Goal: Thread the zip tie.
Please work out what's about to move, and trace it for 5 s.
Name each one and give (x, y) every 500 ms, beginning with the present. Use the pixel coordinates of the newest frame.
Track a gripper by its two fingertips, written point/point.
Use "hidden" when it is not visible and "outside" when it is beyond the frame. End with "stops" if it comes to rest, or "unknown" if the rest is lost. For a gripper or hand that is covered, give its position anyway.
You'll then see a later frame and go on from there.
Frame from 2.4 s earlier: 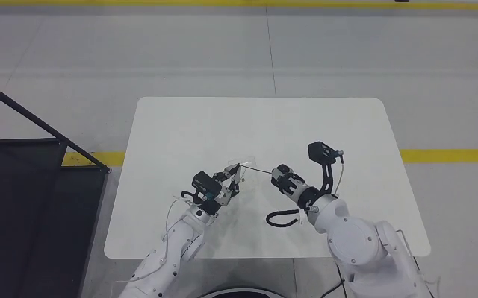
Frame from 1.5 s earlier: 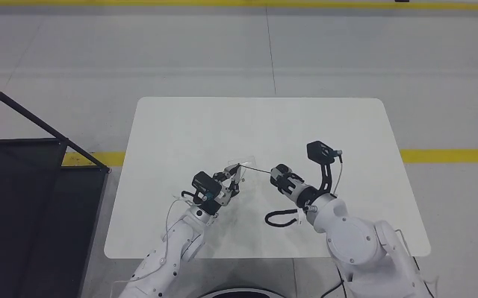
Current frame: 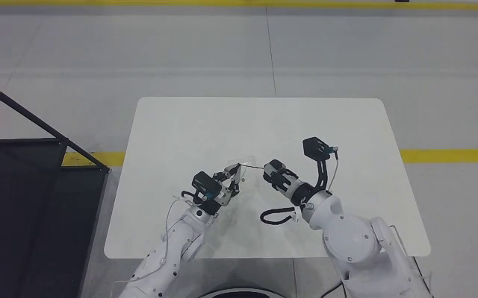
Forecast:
robot's right gripper: (264, 165)/(265, 165) (259, 166)/(259, 166) (256, 167)/(256, 167) (260, 164)/(260, 164) (269, 164)/(269, 164) (263, 166)/(263, 166) (258, 167)/(258, 167) (256, 168)/(257, 168) (254, 164)/(254, 164) (252, 166)/(252, 166) (256, 166)/(272, 173)

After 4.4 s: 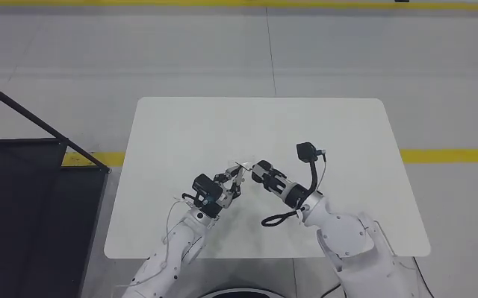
robot's right gripper: (253, 166)/(253, 166) (256, 166)/(268, 170) (249, 171)/(271, 179) (249, 169)/(256, 173) (248, 168)/(254, 171) (251, 168)/(251, 168) stops

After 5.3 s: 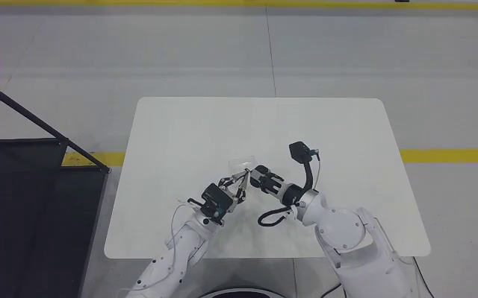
black zip tie: (245, 178) (244, 177) (245, 174) (246, 173) (249, 174) (252, 177) stops
robot's right gripper: (251, 171)/(251, 171) (252, 171)/(253, 171) (263, 175)/(277, 182) (287, 174)/(292, 180) (284, 188)/(284, 184) (276, 195)/(273, 189) (268, 190)/(262, 189) (260, 186)/(256, 185) (258, 184)/(256, 184) stops

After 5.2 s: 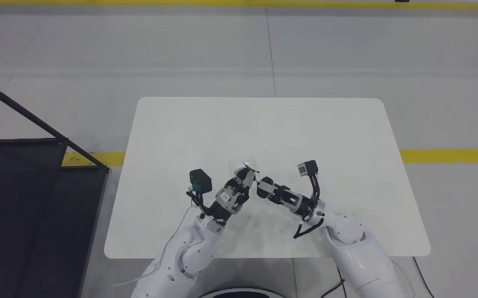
black zip tie: (252, 168) (250, 166) (248, 154) (259, 155) (265, 161) (262, 163) (256, 165) (249, 167) (248, 167) (253, 176) (258, 187)
black zip tie: (255, 178) (255, 177) (259, 171) (271, 175) (275, 181) (270, 183) (265, 185) (259, 186) (258, 187) (267, 186) (278, 186)
robot's left gripper: (252, 169)/(253, 169) (251, 168)/(253, 170) (238, 167)/(260, 185) (230, 173)/(235, 187) (232, 174)/(233, 183) (247, 185)/(221, 171) (254, 188)/(232, 174) (249, 180)/(240, 175) (248, 180)/(240, 176) (245, 179)/(244, 179) (255, 190)/(255, 189)
robot's right gripper: (258, 183)/(258, 183) (261, 180)/(261, 181) (268, 177)/(268, 177) (286, 182)/(286, 183) (290, 185)/(289, 185) (280, 191)/(279, 191) (278, 189)/(277, 189) (272, 191)/(272, 191) (271, 192)/(270, 192) (277, 186)/(277, 186) (296, 182)/(296, 183)

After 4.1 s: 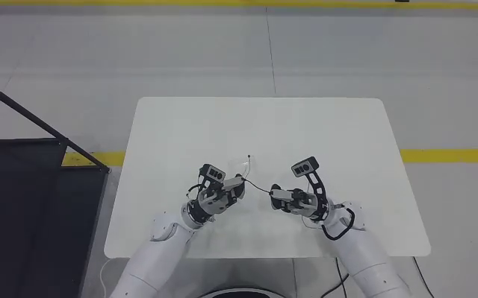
black zip tie: (249, 168) (254, 178) (259, 189) (263, 198) (260, 198) (249, 192) (240, 186) (240, 181) (244, 175) (252, 166) (255, 165)
black zip tie: (258, 187) (269, 186) (280, 185) (289, 185) (284, 185) (263, 191) (245, 195) (242, 192) (242, 188) (247, 181) (250, 177)
robot's left gripper: (247, 180)/(241, 176) (248, 182)/(247, 182) (256, 191)/(256, 191) (254, 199)/(254, 199) (254, 201)/(254, 201) (230, 195)/(202, 193) (202, 189)/(175, 195) (200, 181)/(179, 188) (189, 173)/(176, 180) stops
robot's right gripper: (271, 192)/(270, 192) (283, 184)/(283, 184) (297, 182)/(297, 182) (306, 178)/(306, 178) (296, 179)/(296, 179) (276, 191)/(276, 191) (254, 199)/(254, 199) (245, 205)/(246, 205) (248, 191)/(248, 190) (248, 185)/(249, 184) (238, 194)/(254, 176)

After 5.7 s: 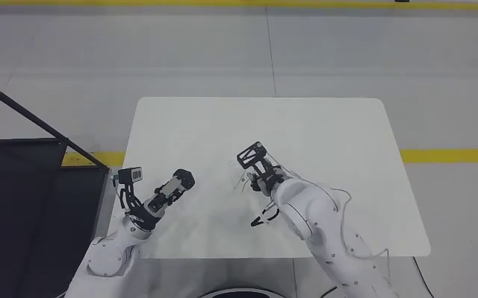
robot's left gripper: (189, 173)/(176, 180) (189, 173)/(176, 180) (189, 173)/(176, 180) (189, 173)/(176, 180) (189, 173)/(176, 180) (189, 173)/(176, 180) (189, 173)/(176, 180) (184, 169)/(175, 177) (173, 167)/(161, 175) stops
robot's right gripper: (245, 177)/(264, 163) (250, 177)/(287, 155) (267, 180)/(296, 146) (263, 182)/(280, 157) (262, 180)/(272, 162) (260, 177)/(265, 167) (264, 165)/(264, 165) (268, 166)/(268, 166) (261, 166)/(261, 166) (253, 170)/(258, 163) (251, 169)/(256, 162)

